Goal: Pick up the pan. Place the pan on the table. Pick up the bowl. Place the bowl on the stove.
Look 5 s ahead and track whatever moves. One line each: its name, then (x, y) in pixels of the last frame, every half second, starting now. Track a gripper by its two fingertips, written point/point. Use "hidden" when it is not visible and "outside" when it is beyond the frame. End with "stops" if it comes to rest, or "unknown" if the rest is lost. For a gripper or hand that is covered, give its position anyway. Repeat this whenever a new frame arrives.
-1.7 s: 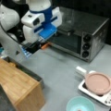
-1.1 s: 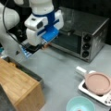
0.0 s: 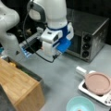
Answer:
gripper: (56, 57)/(65, 49) (61, 62)/(71, 54) (66, 64)/(75, 56) (70, 66)/(78, 58) (75, 69)/(83, 60) (80, 73)/(87, 63) (81, 76)/(88, 67) (81, 77)/(88, 68) (80, 77)/(87, 68) (80, 76)/(86, 68) (82, 74)/(85, 71)

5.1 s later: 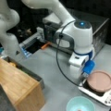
pink pan with white handle: (98, 80) (98, 80) (95, 76) (85, 74) (74, 71) (72, 72) (68, 74) (65, 75) (63, 76) (63, 77) (63, 78)
gripper: (83, 74)/(85, 71) (83, 73)/(84, 71) (80, 69)/(81, 67) (72, 67)/(74, 65) (60, 63)/(62, 62) (57, 63)/(60, 61) (55, 65)/(57, 63) (52, 67)/(54, 65) (51, 68)/(53, 66) (51, 69)/(53, 67) (51, 70)/(53, 68)

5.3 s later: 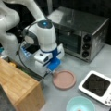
gripper: (50, 72)/(55, 67) (48, 72)/(57, 64) (48, 68)/(57, 60) (49, 63)/(58, 56) (48, 58)/(59, 50) (47, 57)/(58, 48) (49, 67)/(60, 57) (55, 81)/(65, 68) (61, 100)/(70, 84) outside/(72, 104) outside

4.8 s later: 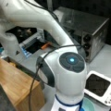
teal bowl with carrot: (81, 108) (81, 108) (81, 108) (81, 108) (80, 108) (79, 109) (79, 109) (79, 109) (81, 103) (83, 99) (90, 91)
gripper: outside outside outside outside outside outside outside outside outside (75, 109)/(76, 109) (81, 102)/(81, 102)

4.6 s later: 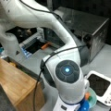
teal bowl with carrot: (83, 98) (92, 90) (101, 81) (105, 78) (104, 78) (101, 80) (99, 80) stops
gripper: (76, 109)/(76, 109) (83, 100)/(84, 99) (94, 87)/(95, 87) (97, 85)/(97, 85) (96, 86)/(97, 86) (93, 88)/(93, 88) (90, 89)/(90, 88) (83, 91)/(90, 83) (81, 92)/(91, 81) (83, 89)/(94, 77) (83, 84)/(93, 73)

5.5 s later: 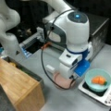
pink pan with white handle: (63, 79) (63, 79) (63, 79) (63, 79) (63, 79) (63, 79) (63, 79) (63, 78) (63, 78) (63, 77) (62, 72)
gripper: (72, 77)/(82, 68) (57, 69)/(68, 61) (49, 67)/(59, 59) (46, 68)/(55, 60) (47, 70)/(56, 63) (48, 75)/(57, 68) (48, 76)/(58, 69) (49, 75)/(57, 69) (53, 73)/(55, 71) (52, 72)/(55, 70) (50, 67)/(52, 65)

